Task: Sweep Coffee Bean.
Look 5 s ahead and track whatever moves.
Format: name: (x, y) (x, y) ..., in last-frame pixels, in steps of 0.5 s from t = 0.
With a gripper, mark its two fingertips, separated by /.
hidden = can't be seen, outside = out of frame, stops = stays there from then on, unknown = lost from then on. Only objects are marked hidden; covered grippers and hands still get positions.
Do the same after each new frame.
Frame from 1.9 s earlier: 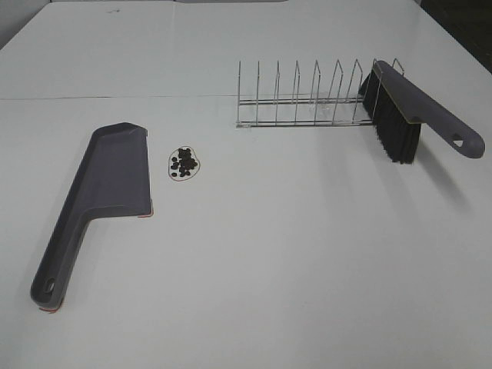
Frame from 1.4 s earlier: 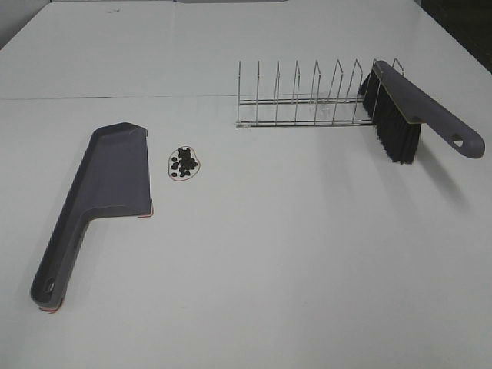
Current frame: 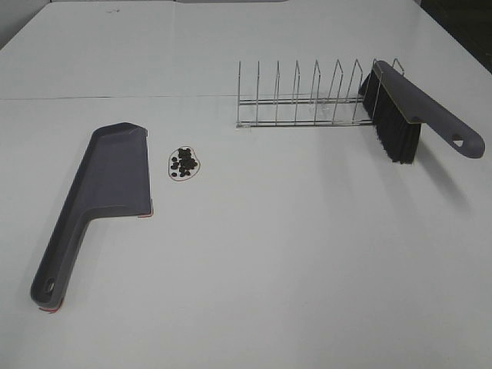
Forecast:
left gripper: outside outside outside outside outside outside outside (10, 238)/(62, 236) (27, 242)/(86, 240) (35, 247)/(86, 247) (40, 248)/(79, 250)

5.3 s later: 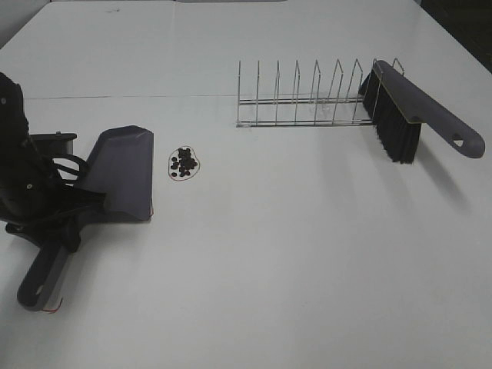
grey dustpan: (96, 201) (88, 180) (84, 171) stops
grey brush with black bristles: (412, 115) (412, 115) (412, 115) (412, 115) (412, 115) (412, 115) (411, 114) (407, 112) (413, 107) (426, 79) (437, 32)
left gripper: (44, 248)/(74, 251) (32, 229)/(63, 232) (26, 221)/(58, 224) stops
right gripper: outside outside outside (472, 66)/(490, 64) (421, 30)/(469, 29) (403, 66)/(444, 63) (388, 98)/(421, 93) (393, 103)/(418, 95) (396, 104)/(422, 96) (406, 78)/(436, 70) (418, 28)/(450, 18)

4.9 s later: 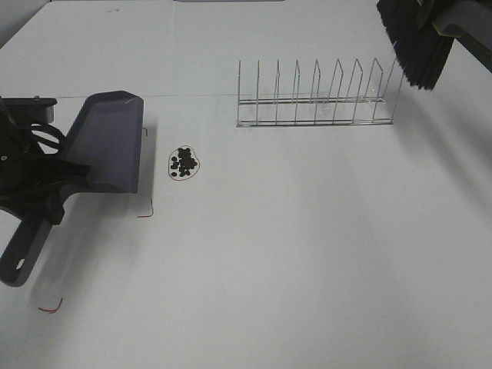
grey dustpan: (84, 171) (93, 194) (100, 203) (103, 205) stops
grey brush with black bristles: (438, 31) (420, 97) (378, 155) (328, 165) (278, 148) (230, 129) (181, 110) (276, 34) (384, 38) (444, 96) (430, 101)
pile of coffee beans: (184, 163) (184, 163) (184, 163) (184, 163) (163, 171) (137, 180) (111, 190) stops
left gripper: (26, 221)/(58, 224) (35, 241)/(66, 245) (45, 250)/(75, 254) (48, 252)/(77, 256) stops
right gripper: (420, 28)/(452, 18) (396, 100)/(432, 89) (350, 157)/(379, 146) (301, 171)/(328, 160) (254, 155)/(281, 144) (207, 136)/(234, 124) (160, 117)/(188, 105) (213, 57)/(243, 45) outside (424, 99)/(454, 89) (412, 104)/(440, 94)

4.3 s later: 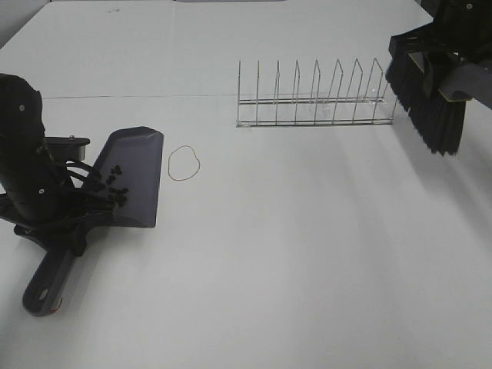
grey dustpan: (105, 205) (105, 205) (105, 205) (105, 205) (105, 205) (107, 206) (122, 205) (129, 205) (125, 205) stops
grey brush with black bristles: (448, 94) (435, 100) (421, 105) (409, 111) (407, 113) stops
pile of coffee beans: (111, 190) (111, 190) (111, 190) (111, 190) (111, 190) (113, 191) (128, 191) (134, 191) (131, 192) stops
left gripper: (49, 252)/(80, 256) (49, 252)/(80, 256) (49, 252)/(80, 256) (49, 252)/(80, 256) (49, 252)/(80, 256) (53, 253)/(84, 257) (70, 253)/(100, 256) (75, 250)/(113, 252) (69, 249)/(118, 248) (40, 201)/(79, 199) (0, 166)/(13, 164)
right gripper: (428, 98)/(459, 88) (416, 103)/(445, 93) (404, 108)/(431, 98) (393, 112)/(420, 102) (389, 110)/(441, 103) (386, 99)/(445, 94) (382, 91)/(441, 87) (384, 85)/(444, 80) (387, 78)/(450, 71) (393, 67)/(460, 62) (440, 99)/(488, 95)

